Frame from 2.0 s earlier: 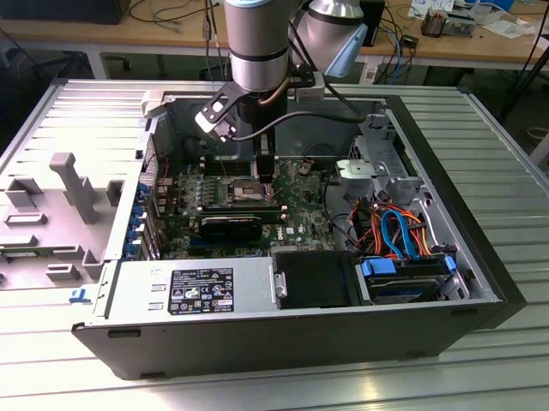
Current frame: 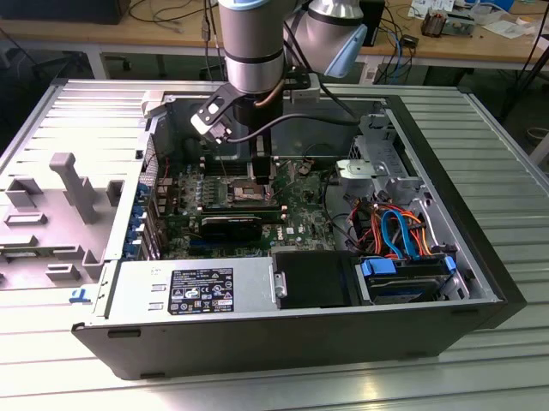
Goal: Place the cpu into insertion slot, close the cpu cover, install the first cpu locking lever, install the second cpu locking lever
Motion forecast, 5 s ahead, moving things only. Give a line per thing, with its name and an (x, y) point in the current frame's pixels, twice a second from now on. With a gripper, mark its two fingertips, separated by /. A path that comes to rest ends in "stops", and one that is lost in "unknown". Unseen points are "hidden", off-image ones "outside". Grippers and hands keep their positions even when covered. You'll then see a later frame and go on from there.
silver CPU chip: (260, 177) (259, 177) (258, 178) (257, 178) (256, 179) (254, 180) (253, 182) (251, 183) stops
gripper: (262, 182)/(261, 164) (261, 182)/(260, 164) (260, 182)/(259, 165) (259, 183)/(258, 165) (259, 183)/(258, 165) (258, 184)/(257, 166) (255, 186)/(254, 168) (253, 188)/(252, 171) (251, 190)/(250, 173) stops

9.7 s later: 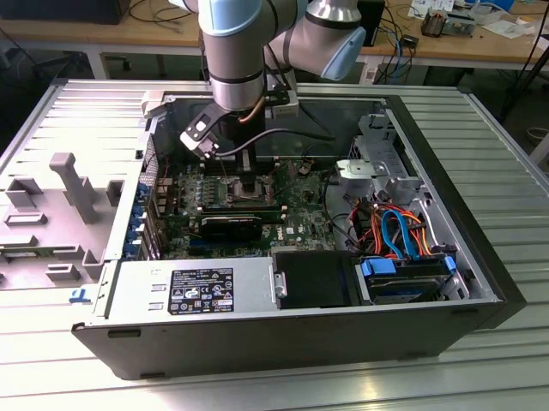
gripper: (249, 189)/(249, 182) (249, 186)/(249, 185) (251, 184)/(251, 184) (251, 173)/(250, 172) (247, 173)/(246, 173) (245, 175)/(245, 174) (246, 176)/(246, 176) (246, 176)/(246, 176) (247, 176)/(247, 176) (253, 176)/(253, 176) (258, 175)/(258, 175)

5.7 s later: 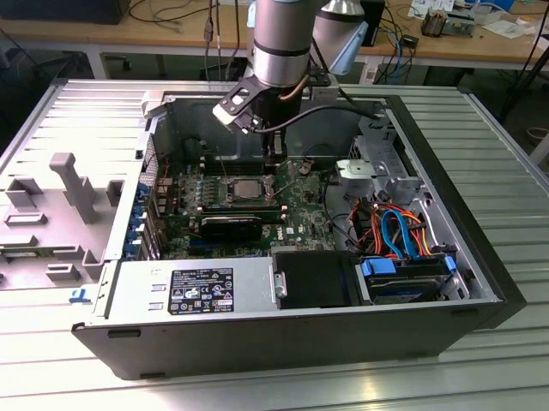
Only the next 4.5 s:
metal CPU socket cover: (280, 178) (280, 178) (280, 178) (280, 178) (280, 178) (280, 178) (280, 178) (279, 178) (274, 176) (268, 176)
gripper: (269, 172)/(269, 172) (275, 170)/(275, 170) (283, 167)/(283, 167) (292, 166)/(291, 166) (299, 165)/(298, 165) (304, 165)/(304, 165) (305, 170)/(305, 169) (297, 169)/(297, 169) (287, 168)/(287, 168) (278, 166)/(278, 166)

